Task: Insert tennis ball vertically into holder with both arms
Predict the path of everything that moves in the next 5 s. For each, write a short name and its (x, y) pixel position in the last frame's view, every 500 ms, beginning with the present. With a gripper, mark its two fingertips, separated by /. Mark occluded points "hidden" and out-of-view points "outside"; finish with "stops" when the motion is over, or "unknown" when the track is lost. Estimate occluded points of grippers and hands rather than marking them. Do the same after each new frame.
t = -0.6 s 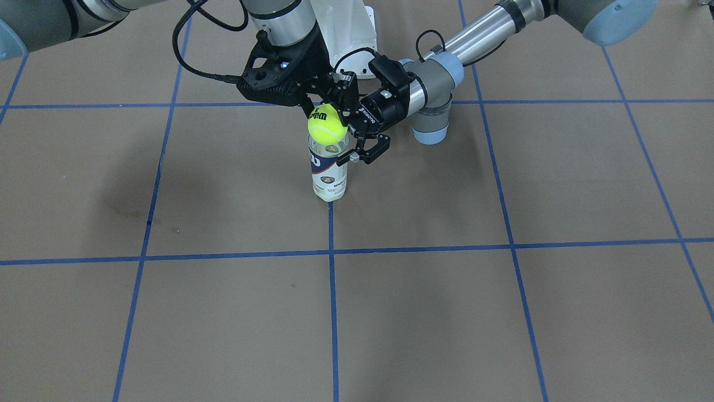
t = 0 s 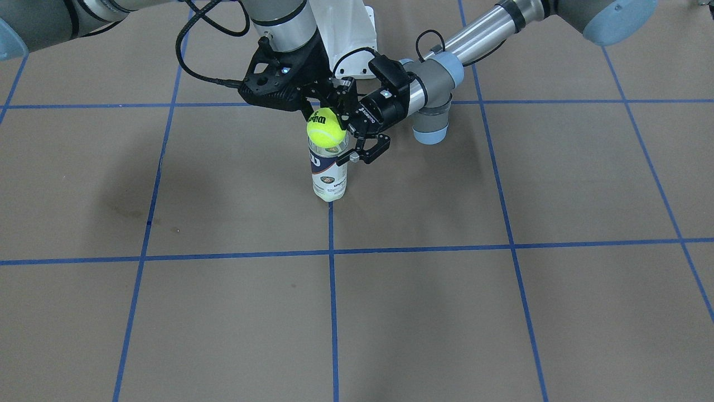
yellow tennis ball: (326, 127) (327, 140) (327, 153) (328, 163) stops
robot's left gripper: (336, 162)/(308, 131) (336, 162)/(309, 131) (336, 161)/(308, 129) (347, 140)/(317, 108) (429, 172)/(387, 145) (514, 212)/(465, 194) (572, 246)/(522, 233) (656, 265)/(605, 255) (691, 227)/(651, 220) (710, 197)/(674, 194) outside/(683, 186)
robot's right gripper: (344, 128)/(314, 123) (348, 127)/(305, 119) (332, 127)/(289, 119) (292, 140)/(250, 130) (256, 155)/(213, 145) (197, 182)/(151, 174) (118, 218)/(65, 211) (63, 246)/(6, 240) outside outside outside

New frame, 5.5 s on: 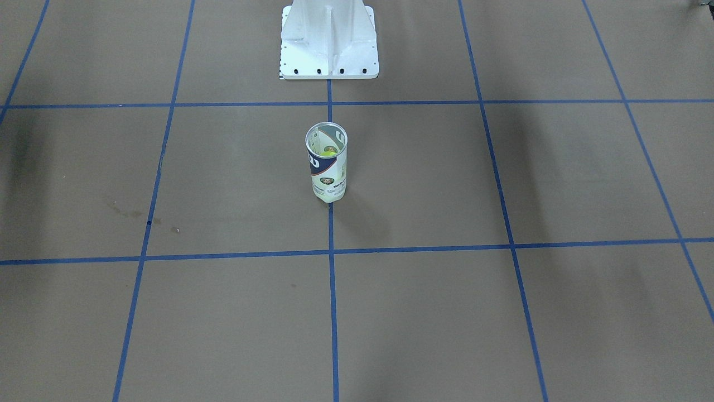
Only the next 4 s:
robot's left gripper: outside outside outside/(711, 127) outside/(704, 122) outside/(701, 121) outside/(699, 117) outside/(700, 120) outside/(701, 120) outside/(713, 125)

